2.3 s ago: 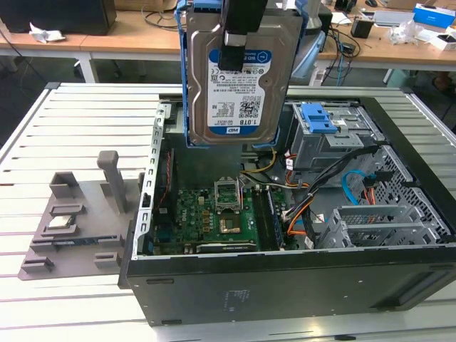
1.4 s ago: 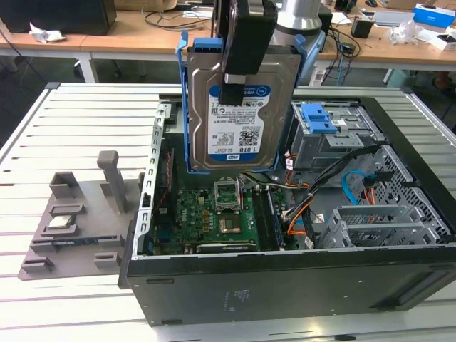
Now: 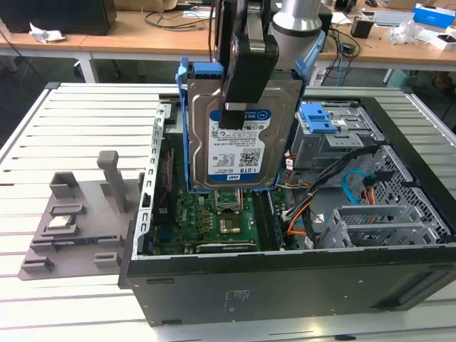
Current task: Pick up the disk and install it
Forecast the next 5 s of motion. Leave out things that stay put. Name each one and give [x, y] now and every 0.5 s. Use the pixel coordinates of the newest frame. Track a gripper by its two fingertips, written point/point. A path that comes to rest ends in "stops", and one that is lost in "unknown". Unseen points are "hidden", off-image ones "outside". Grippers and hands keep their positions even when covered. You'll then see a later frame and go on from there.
hard disk in blue caddy: [241, 130] [247, 134] [252, 137] [258, 141] [264, 144] [277, 145] [291, 145] [306, 145] [319, 145] [333, 145] [347, 145]
black Robotiq gripper: [231, 128]/[231, 120] [237, 132]/[237, 124] [243, 136]/[243, 128] [250, 140]/[249, 132] [256, 145]/[255, 136] [269, 145]/[268, 137] [284, 145]/[283, 137] [300, 145]/[297, 137] [315, 145]/[313, 137] [331, 145]/[328, 137] [348, 145]/[345, 137]

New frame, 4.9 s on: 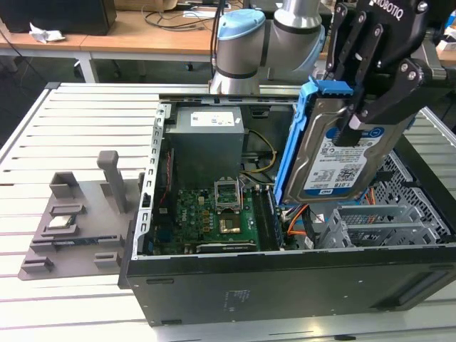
hard disk in blue caddy: [343, 145] [359, 145] [371, 145] [383, 145] [393, 145] [401, 145] [407, 146] [410, 148] [414, 150] [417, 153] [420, 155]
black Robotiq gripper: [344, 145]/[341, 137] [360, 145]/[357, 137] [374, 146]/[370, 137] [388, 146]/[383, 138] [398, 146]/[394, 138] [408, 146]/[403, 138] [415, 147]/[410, 138] [419, 149]/[414, 141] [423, 151]/[418, 143] [427, 154]/[422, 145] [430, 156]/[425, 147]

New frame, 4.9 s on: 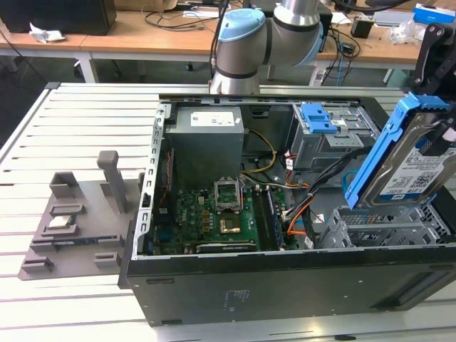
hard disk in blue caddy: [420, 155] [420, 157] [420, 160] [420, 162] [418, 164] [415, 167] [413, 169] [409, 173] [405, 179] [399, 186] [392, 195]
black Robotiq gripper: [430, 155]/[425, 147] [430, 158]/[425, 149] [430, 160]/[425, 152] [430, 163]/[425, 154] [428, 166]/[423, 157] [425, 168]/[420, 160] [422, 171]/[417, 163] [418, 176]/[413, 167] [413, 182]/[408, 173] [407, 189]/[403, 180] [400, 197]/[397, 189]

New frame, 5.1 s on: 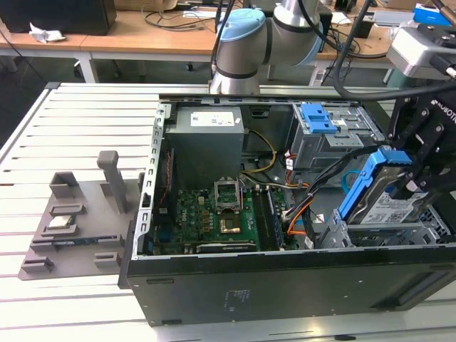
hard disk in blue caddy: [390, 197] [379, 214] [368, 231] stops
black Robotiq gripper: [399, 199]/[395, 190] [399, 200]/[389, 185] [399, 201]/[383, 180] [395, 195]/[387, 184] [394, 192]/[390, 187] [396, 191]/[392, 187] [398, 191]/[394, 187] [401, 190]/[397, 186] [409, 187]/[405, 183] [405, 177]/[401, 173] [398, 169]/[394, 164]

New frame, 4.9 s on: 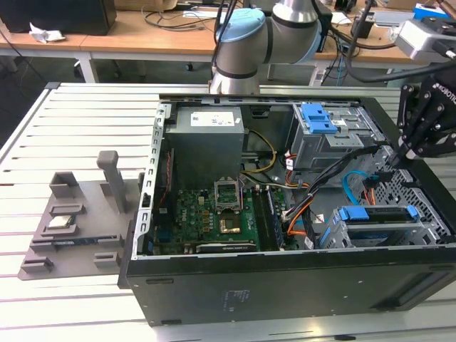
black Robotiq gripper: [399, 168]/[395, 164] [395, 171]/[391, 166] [394, 171]/[390, 167] [394, 172]/[390, 166] [395, 175]/[387, 164] [393, 177]/[385, 165] [390, 180]/[382, 167] [388, 181]/[381, 170] [388, 182]/[381, 173] [388, 182]/[383, 176] [388, 182]/[383, 177]

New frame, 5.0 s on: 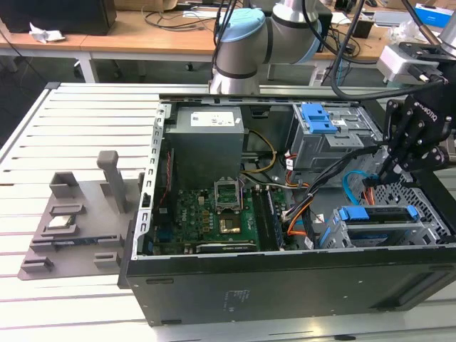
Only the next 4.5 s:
black SATA power connector: [385, 179] [387, 182] [388, 186] [390, 188] [391, 191] [392, 193] [394, 196] [395, 199] [396, 203] [397, 206]
black Robotiq gripper: [388, 182]/[383, 177] [390, 186]/[386, 180] [392, 188]/[387, 183] [393, 191]/[389, 185] [394, 194]/[390, 188] [396, 197]/[391, 191] [397, 199]/[392, 194] [398, 203]/[393, 197] [399, 206]/[394, 200] [400, 209]/[395, 203]

